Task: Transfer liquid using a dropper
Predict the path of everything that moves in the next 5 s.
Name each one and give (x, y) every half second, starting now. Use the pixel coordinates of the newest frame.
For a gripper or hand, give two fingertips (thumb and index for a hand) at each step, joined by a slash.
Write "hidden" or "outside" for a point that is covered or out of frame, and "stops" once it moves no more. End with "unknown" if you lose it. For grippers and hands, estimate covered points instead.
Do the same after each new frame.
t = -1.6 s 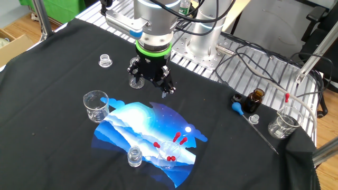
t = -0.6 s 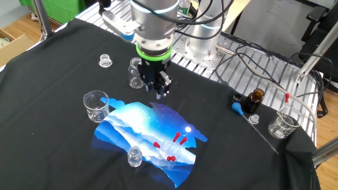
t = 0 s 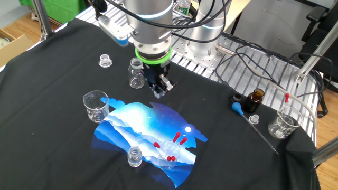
gripper: (160, 96)/(160, 96) (165, 102)/(165, 102) (166, 112)/(166, 112) (164, 119)/(164, 119) (165, 125)/(165, 125) (165, 129)/(165, 129) (161, 134)/(161, 134) (158, 136)/(158, 136) stops

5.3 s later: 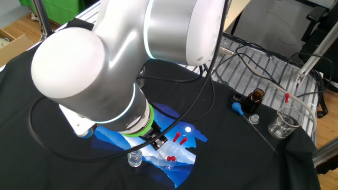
human hand: outside outside outside outside outside (335, 92)/(327, 80) (316, 91)/(296, 77) (309, 85)/(285, 75) outside outside outside
gripper: (158, 136)/(158, 136) (158, 136)/(158, 136) (158, 136)/(158, 136) (159, 142)/(155, 137) (158, 145)/(154, 140) (159, 148)/(154, 141) (160, 151)/(153, 141) (161, 149)/(154, 139) (159, 147)/(155, 142) (158, 144)/(158, 143) (159, 141)/(159, 141)

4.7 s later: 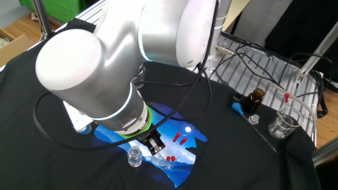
glass dropper with red bulb: (161, 153) (161, 148) (161, 144) (158, 141) (154, 139) (145, 137) (137, 138) (136, 137) (134, 138) stops
gripper: (158, 143)/(158, 143) (161, 139)/(160, 139) (160, 135)/(160, 134) (157, 131)/(157, 131) (152, 128)/(152, 128) (143, 126)/(143, 125) (133, 126)/(133, 126) (132, 126)/(132, 125) (132, 128)/(131, 128) (131, 130)/(130, 129) (131, 131)/(131, 131)

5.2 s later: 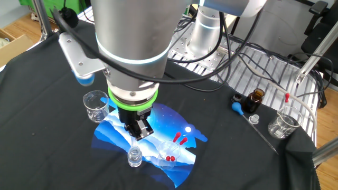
gripper: (132, 132)/(132, 131) (132, 133)/(132, 133) (133, 132)/(133, 132) (133, 133)/(133, 132) (133, 132)/(133, 132) (133, 133)/(133, 132) (133, 133)/(133, 133) (133, 136)/(133, 135) (134, 138)/(134, 137) (134, 140)/(134, 139) (135, 143)/(134, 142)

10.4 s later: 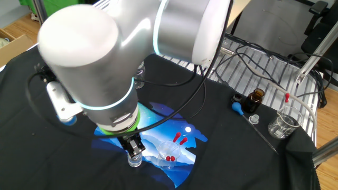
gripper: (135, 150)/(131, 144) (137, 147)/(134, 141) (139, 144)/(136, 139) (138, 146)/(135, 140) (138, 147)/(135, 142) (136, 149)/(133, 144) (135, 151)/(132, 145) (133, 152)/(130, 147) (131, 153)/(128, 148) stops

